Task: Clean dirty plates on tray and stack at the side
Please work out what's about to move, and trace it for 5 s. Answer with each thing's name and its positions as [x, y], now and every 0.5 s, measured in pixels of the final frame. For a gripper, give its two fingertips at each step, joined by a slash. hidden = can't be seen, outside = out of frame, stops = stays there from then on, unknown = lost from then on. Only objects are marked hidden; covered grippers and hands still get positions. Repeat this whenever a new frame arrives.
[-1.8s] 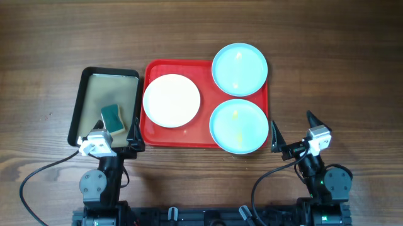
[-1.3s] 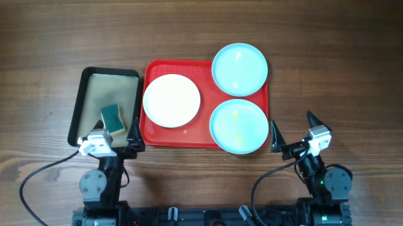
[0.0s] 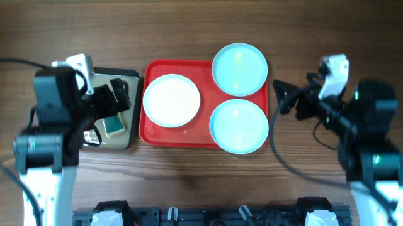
light blue plate: [239, 126] [239, 126] [239, 126] [239, 126] [239, 126] [238, 126] [238, 126] [237, 126] [230, 129] stops
green and yellow sponge: [113, 120] [113, 120] [113, 120] [114, 120] [115, 120] [121, 118] [143, 109] [164, 99] [159, 104] [167, 99] [176, 95]
red tray: [204, 104] [204, 104] [204, 104] [204, 104] [204, 104] [204, 104] [203, 104] [203, 104] [196, 105] stops
robot's left gripper: [89, 94]/[125, 85] [107, 96]/[138, 86] [78, 101]/[107, 82] [91, 109]/[111, 99] [107, 118]/[117, 112] [116, 113]/[116, 113] [152, 86]/[152, 86] [168, 93]/[168, 93] [157, 102]/[157, 102] [168, 93]/[168, 93] [184, 86]/[184, 86]
robot's right gripper: [275, 81]/[307, 74] [226, 75]/[247, 78] [196, 93]/[202, 94] [197, 95]/[198, 96] [197, 95]/[198, 95] [196, 95]/[197, 95] [196, 95]/[196, 95] [194, 98]/[194, 98] [188, 101]/[189, 101] [204, 101]/[204, 101] [205, 102]/[205, 102]

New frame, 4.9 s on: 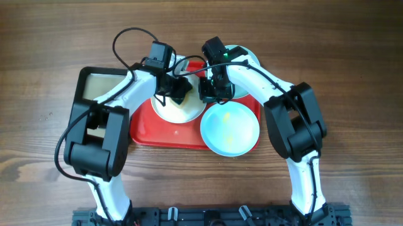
white plate: [179, 97] [178, 100] [178, 100] [177, 102] [177, 101] [179, 94] [181, 86] [180, 88] [180, 89] [189, 85] [234, 70]
green and yellow sponge: [180, 94] [162, 97] [181, 89] [170, 94] [159, 96] [143, 86] [127, 75] stops
robot's left gripper: [184, 90]/[184, 90] [165, 95]/[165, 95] [178, 83]/[178, 83] [190, 106]/[190, 106] [155, 99]/[155, 99] [126, 66]/[126, 66] stops
robot's right gripper: [205, 102]/[205, 102] [205, 102]/[205, 102] [204, 101]/[204, 101] [204, 102]/[204, 102] [203, 101]/[203, 101] [205, 96]/[205, 96] [206, 79]/[206, 79] [204, 70]/[204, 70] [199, 84]/[200, 84] [200, 88]/[200, 88] [293, 61]/[293, 61]

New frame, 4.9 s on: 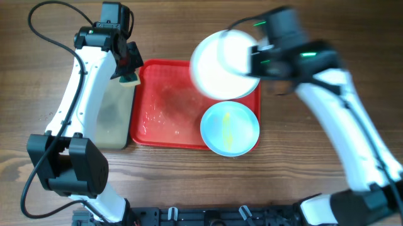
white plate: [225, 65] [270, 90] [291, 100] stops
light blue plate: [230, 129] [230, 129] [230, 129] [228, 128] [212, 123] [187, 115] [176, 111] [174, 111] [174, 111] [172, 111] [172, 102]
green and yellow sponge: [129, 76] [129, 76] [129, 76] [129, 76] [129, 76] [129, 76] [135, 77] [153, 88] [166, 104] [169, 116] [168, 104]
robot's left gripper: [127, 67]/[127, 67] [127, 67]/[127, 67] [127, 66]/[127, 66] [127, 66]/[127, 66] [127, 67]/[127, 67] [127, 67]/[127, 67] [133, 68]/[133, 68] [152, 80]/[152, 80] [168, 104]/[168, 104] [189, 119]/[189, 119] [157, 101]/[157, 101]
robot's right gripper: [257, 62]/[257, 62] [324, 104]/[324, 104] [289, 96]/[300, 100] [252, 132]/[260, 134] [251, 133]/[252, 133] [208, 114]/[209, 114] [202, 102]/[209, 103] [200, 108]/[200, 108] stops

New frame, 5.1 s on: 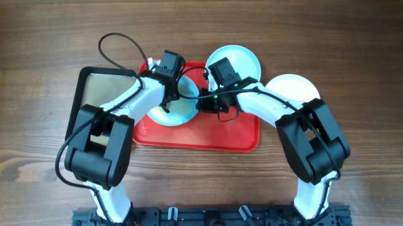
light blue plate: [172, 100] [173, 102] [171, 109] [169, 114] [169, 106] [171, 104] [168, 111] [169, 105] [170, 103] stops
green and yellow sponge: [167, 100] [174, 97] [172, 101] [165, 115] [175, 115] [180, 99] [172, 118] [164, 101] [168, 97] [172, 94] [177, 93]
robot's left gripper: [160, 95]/[160, 95] [192, 107]/[192, 107] [168, 92]/[168, 92] [183, 125]/[183, 125] [155, 111]/[155, 111] [182, 90]/[182, 90] [177, 119]/[177, 119] [155, 95]/[155, 95] [187, 117]/[187, 117] [158, 118]/[159, 118] [184, 86]/[185, 86]

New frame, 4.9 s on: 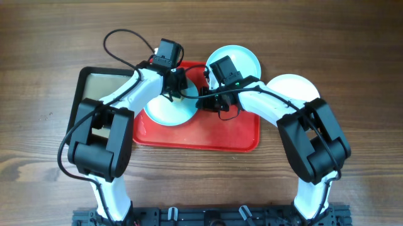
light blue plate: [171, 100] [170, 104] [170, 107] [186, 97] [202, 87] [207, 82] [196, 100] [209, 111] [264, 83] [281, 94] [292, 100]
green and yellow sponge: [176, 92] [185, 102] [159, 92] [152, 86] [145, 81] [141, 77] stops
robot's left gripper: [178, 84]/[179, 84] [188, 97]/[188, 97] [154, 88]/[154, 88] [136, 66]/[136, 66] [138, 67]/[138, 67] stops
robot's right gripper: [197, 106]/[198, 106] [194, 110]/[196, 110] [197, 111]/[198, 111] [223, 98]/[223, 98] [230, 86]/[230, 86] [221, 83]/[222, 83] [219, 82]/[219, 82] [212, 104]/[212, 104] [312, 91]/[312, 92] [313, 104]/[326, 115] [249, 75]/[262, 80]

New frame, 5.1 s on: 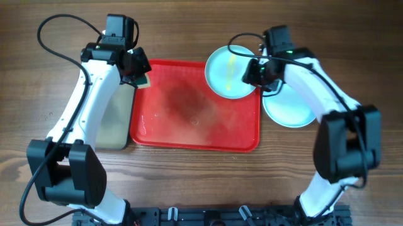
light blue plate: [233, 72] [222, 102] [218, 112] [217, 111] [210, 109] [208, 108] [201, 100] [195, 90] [188, 93] stops
green and yellow sponge: [141, 79] [141, 79] [141, 79] [141, 79] [141, 79] [141, 79] [141, 79] [141, 79] [149, 85] [162, 86] [175, 88]
robot's left gripper: [138, 69]/[138, 69] [138, 70]/[138, 70] [138, 70]/[138, 70] [138, 70]/[138, 70] [138, 71]/[138, 71] [138, 71]/[138, 71] [138, 70]/[138, 70] [138, 70]/[138, 70] [147, 76]/[147, 76] [176, 93]/[176, 93] [203, 101]/[203, 101]
robot's right gripper: [242, 79]/[254, 84] [214, 115]/[219, 115] [223, 106]/[228, 107] [244, 120]/[251, 122] [236, 103]/[237, 103] [232, 107]/[242, 110] [229, 108]/[229, 108] [217, 97]/[227, 100] [214, 95]/[214, 95] [212, 100]/[212, 100] [216, 98]/[217, 98]

